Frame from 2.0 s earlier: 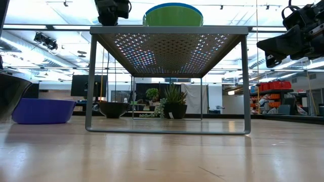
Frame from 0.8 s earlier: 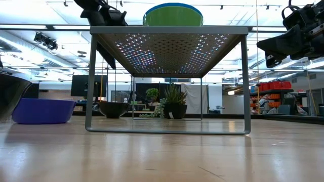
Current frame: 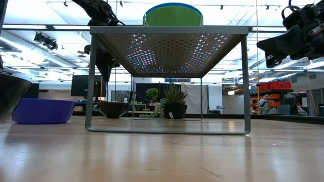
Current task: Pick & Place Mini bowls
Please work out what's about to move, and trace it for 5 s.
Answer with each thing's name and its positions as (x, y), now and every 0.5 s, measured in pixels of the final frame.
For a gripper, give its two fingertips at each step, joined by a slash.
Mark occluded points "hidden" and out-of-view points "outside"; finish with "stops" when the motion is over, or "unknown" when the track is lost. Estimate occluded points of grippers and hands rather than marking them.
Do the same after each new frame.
small black bowl: (113, 110) (113, 110) (113, 110) (113, 110) (113, 110) (112, 110) (110, 108) (110, 105) (109, 86) (110, 70) hidden
robot's left gripper: (108, 81)/(108, 81) (107, 92)/(103, 92) (106, 103)/(100, 104) (105, 105)/(100, 107) (105, 106)/(102, 107) (104, 106)/(103, 106) (104, 105)/(104, 106) (106, 99)/(106, 99) (103, 81)/(103, 81) (111, 58)/(111, 58) (118, 34)/(118, 35)

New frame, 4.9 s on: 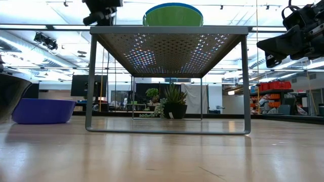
robot's left gripper: (117, 38)/(116, 38) (131, 27)/(131, 28) (146, 23)/(146, 23) (152, 26)/(152, 26) (157, 24)/(157, 24) (158, 33)/(157, 33) (156, 41)/(156, 41) (157, 44)/(156, 44) (158, 43)/(155, 44) (159, 39)/(154, 41) (158, 35)/(153, 37)

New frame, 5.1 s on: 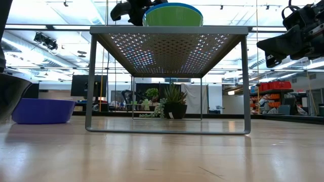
robot's left gripper: (158, 34)/(153, 36) (154, 27)/(154, 27) (155, 28)/(155, 27) (156, 35)/(156, 35) (156, 38)/(156, 38) (156, 42)/(156, 42) (155, 42)/(155, 42) (153, 43)/(153, 43) (151, 37)/(151, 37) (130, 16)/(130, 16) (98, 6)/(98, 5)

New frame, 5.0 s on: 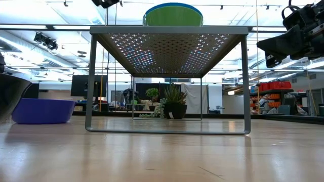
robot's left gripper: (98, 6)/(98, 5) outside outside (69, 6)/(69, 6) (42, 24)/(42, 23) (26, 47)/(26, 47) (20, 65)/(12, 62) (23, 75)/outside (16, 90)/outside (26, 101)/(3, 102) (25, 106)/(6, 107)

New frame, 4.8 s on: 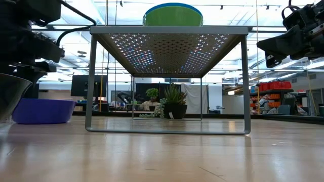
purple bowl: (43, 111) (43, 111) (43, 111) (37, 111) (38, 103) (50, 75) (73, 36) (101, 12) (132, 3) (158, 0) (171, 0)
robot's left gripper: (26, 106)/(6, 107) (23, 106)/(9, 107) (21, 106)/(12, 107) (15, 106)/(14, 106) (16, 98)/(15, 98) (34, 66)/(33, 66) (59, 21)/(59, 21) outside outside outside outside

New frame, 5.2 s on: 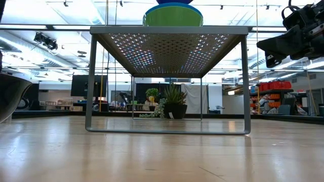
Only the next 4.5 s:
purple bowl: (174, 0) (174, 2) (172, 5) (171, 7) (172, 8) (173, 9) (174, 11) stops
robot's left gripper: outside outside (146, 3)/(146, 3) (147, 8)/(147, 8) (149, 8)/(146, 9) (148, 7)/(146, 7) (153, 7)/(144, 7) (150, 6)/(137, 6) outside outside

